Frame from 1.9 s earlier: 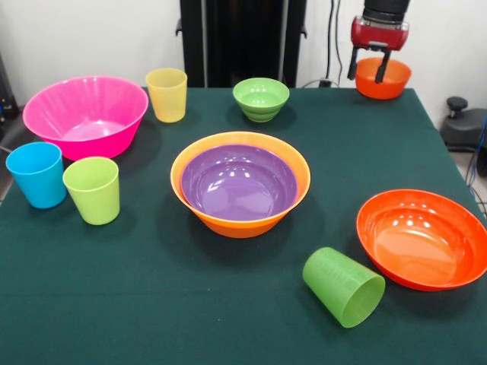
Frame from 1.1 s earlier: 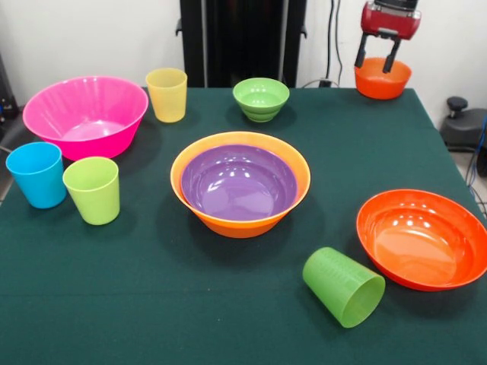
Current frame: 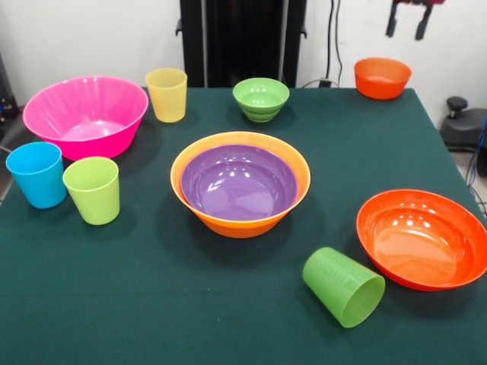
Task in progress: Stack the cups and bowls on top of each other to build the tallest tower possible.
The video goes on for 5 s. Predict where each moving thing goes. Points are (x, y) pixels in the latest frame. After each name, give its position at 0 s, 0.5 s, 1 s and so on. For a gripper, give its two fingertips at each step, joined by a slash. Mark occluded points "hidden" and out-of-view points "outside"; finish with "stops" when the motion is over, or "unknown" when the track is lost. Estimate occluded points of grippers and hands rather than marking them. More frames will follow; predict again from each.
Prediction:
small orange bowl: (383, 78) (383, 78) (383, 78) (383, 78) (383, 78) (383, 78) (383, 80) (385, 87) (388, 99) (394, 105) (396, 106)
gripper: (418, 38)/(396, 36) (446, 12)/(427, 12) (428, 28)/(411, 28) (401, 56)/(386, 56) (384, 66)/(369, 64) (372, 78)/(357, 75) (374, 87)/(358, 84) (402, 88)/(383, 86) (415, 81)/(393, 81) (436, 71)/(413, 73) (447, 55)/(424, 57)

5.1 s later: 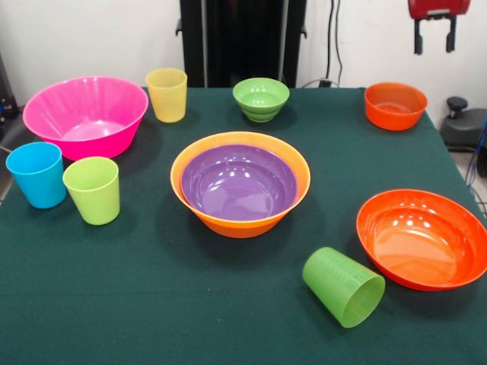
gripper: (448, 52)/(424, 54) (417, 79)/(394, 77) (379, 102)/(358, 96) (375, 112)/(354, 105) (375, 115)/(354, 109) (391, 98)/(369, 93) (403, 75)/(380, 71) (403, 83)/(382, 80) (405, 77)/(386, 76) (387, 70)/(368, 68) (387, 69)/(367, 66)

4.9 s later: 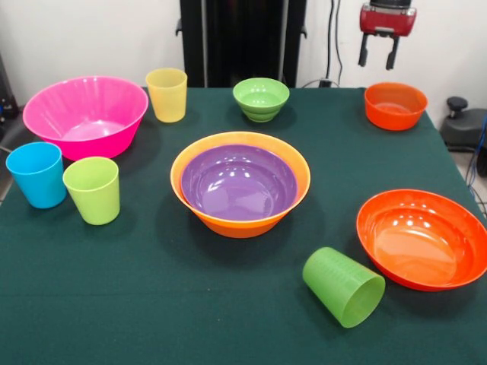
gripper: (387, 69)/(366, 66) (392, 69)/(371, 66) (382, 74)/(362, 70) (356, 82)/(337, 77) (354, 85)/(335, 80) (376, 72)/(356, 68) (386, 72)/(365, 67) (402, 83)/(380, 79) (406, 100)/(384, 96) (395, 107)/(374, 102) (396, 105)/(375, 99)

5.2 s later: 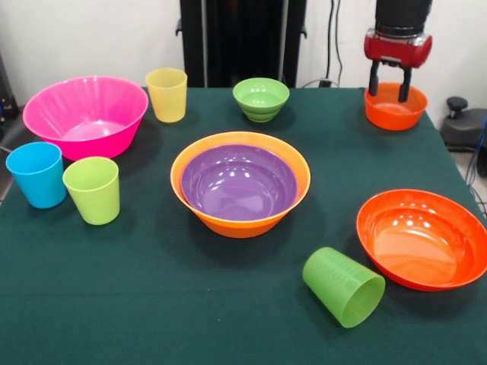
gripper: (399, 101)/(377, 96) (405, 97)/(383, 92) (406, 98)/(384, 94) (409, 86)/(386, 85) (394, 76)/(373, 74) (380, 72)/(360, 69) (357, 34)/(341, 24) (356, 33)/(342, 22) (351, 54)/(336, 45) (356, 73)/(342, 63) (364, 80)/(350, 70)

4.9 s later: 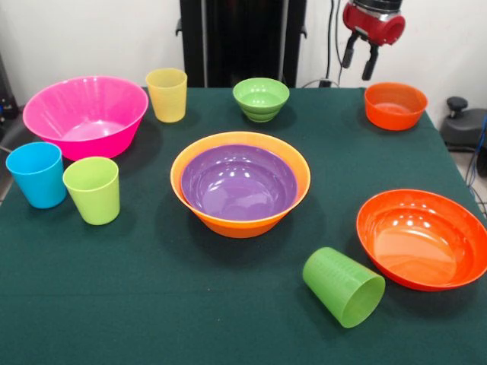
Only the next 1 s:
gripper: (359, 76)/(345, 67) (365, 81)/(350, 71) (370, 84)/(355, 74)

